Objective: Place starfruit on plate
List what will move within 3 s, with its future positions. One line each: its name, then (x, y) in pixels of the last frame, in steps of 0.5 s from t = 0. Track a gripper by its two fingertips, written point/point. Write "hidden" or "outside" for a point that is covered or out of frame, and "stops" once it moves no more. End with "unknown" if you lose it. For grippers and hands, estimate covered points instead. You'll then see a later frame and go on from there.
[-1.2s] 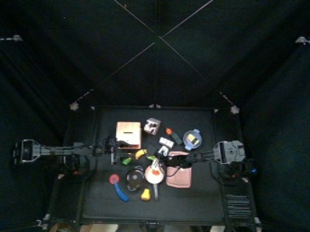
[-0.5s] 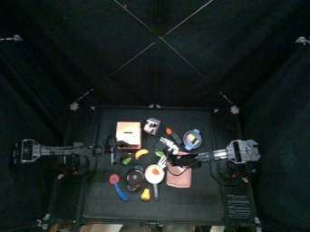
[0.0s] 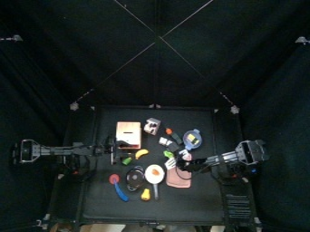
green starfruit: (169, 155) (174, 158) (179, 161) (181, 162) stops
robot's right gripper: (164, 159)/(171, 154) (174, 160)/(183, 158) (175, 163)/(184, 162) stops

